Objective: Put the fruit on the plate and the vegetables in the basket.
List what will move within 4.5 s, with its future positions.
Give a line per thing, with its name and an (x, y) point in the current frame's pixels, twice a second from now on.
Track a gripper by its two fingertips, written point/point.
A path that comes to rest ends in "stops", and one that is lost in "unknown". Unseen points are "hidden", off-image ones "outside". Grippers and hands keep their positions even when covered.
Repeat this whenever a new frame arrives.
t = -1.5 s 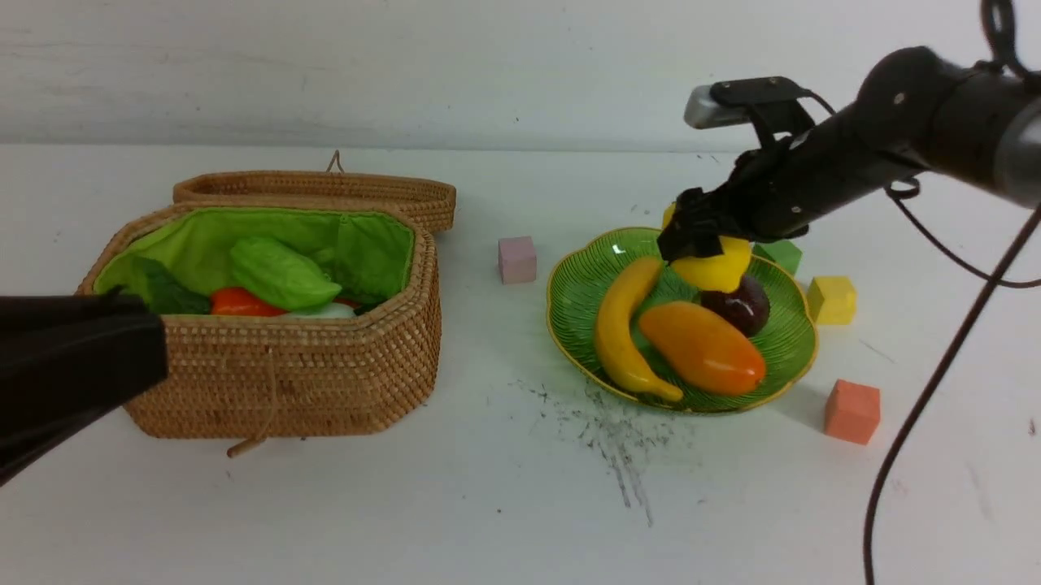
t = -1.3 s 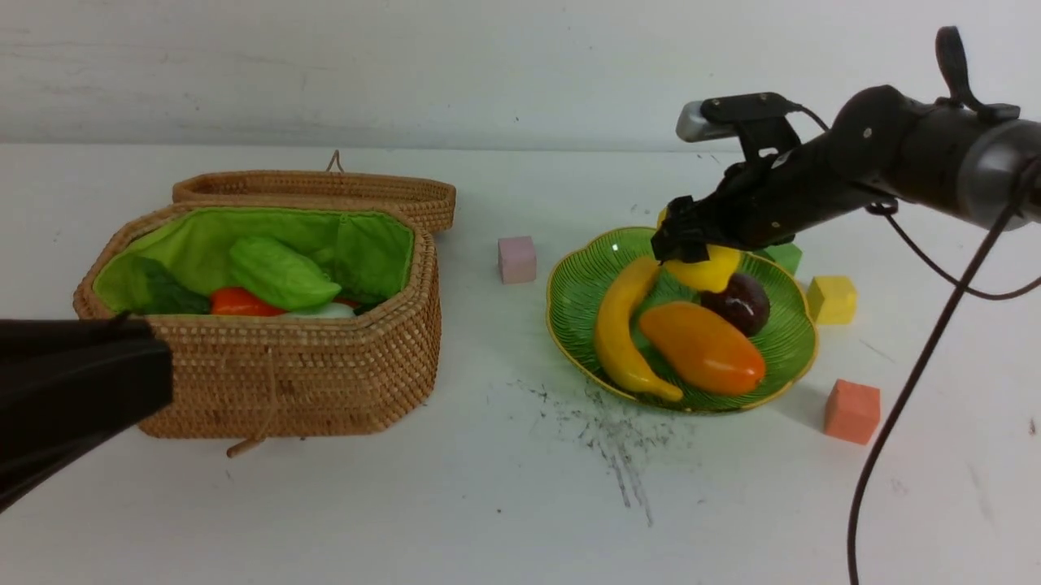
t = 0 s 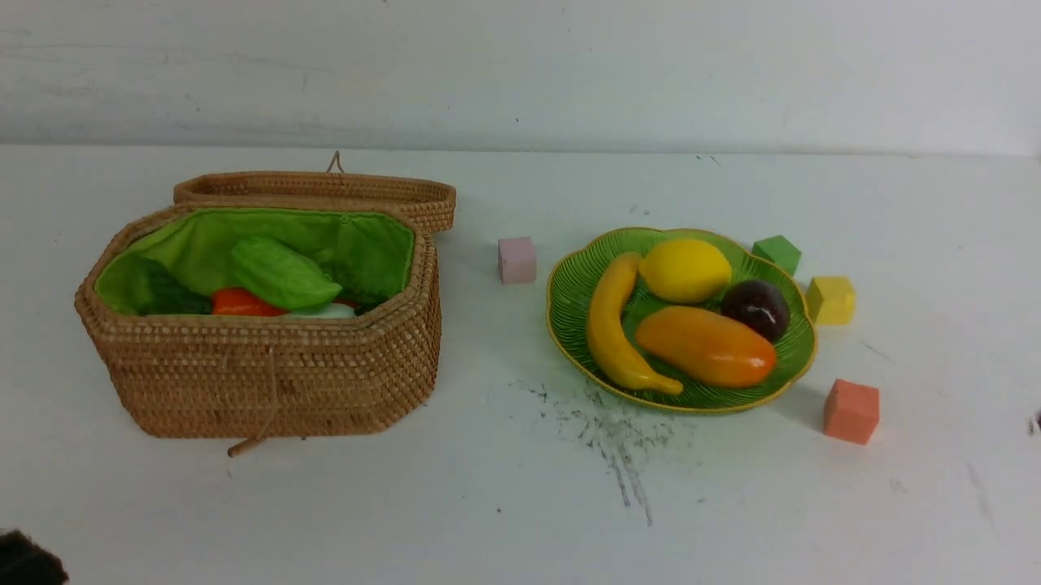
robot's left gripper: (34, 558)/(34, 558) outside outside outside outside outside outside outside stops

